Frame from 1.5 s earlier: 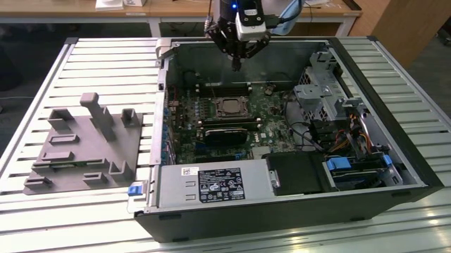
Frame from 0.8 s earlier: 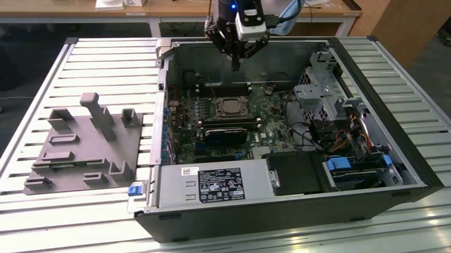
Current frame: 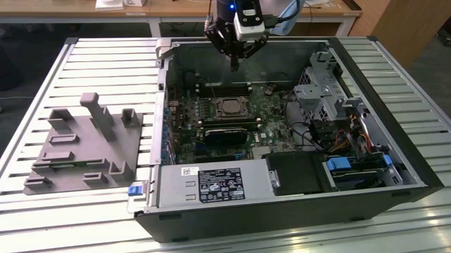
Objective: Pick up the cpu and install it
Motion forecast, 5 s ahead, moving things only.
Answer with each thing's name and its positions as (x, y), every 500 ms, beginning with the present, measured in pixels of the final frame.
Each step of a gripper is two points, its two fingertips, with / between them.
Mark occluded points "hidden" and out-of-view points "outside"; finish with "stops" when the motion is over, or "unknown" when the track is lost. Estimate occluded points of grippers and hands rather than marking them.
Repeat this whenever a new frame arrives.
gripper: (235, 73)/(235, 73) (234, 73)/(234, 73) (234, 73)/(233, 73) (233, 73)/(232, 73) (232, 73)/(232, 73) (232, 74)/(231, 73) (229, 74)/(229, 74) (228, 74)/(228, 74) stops

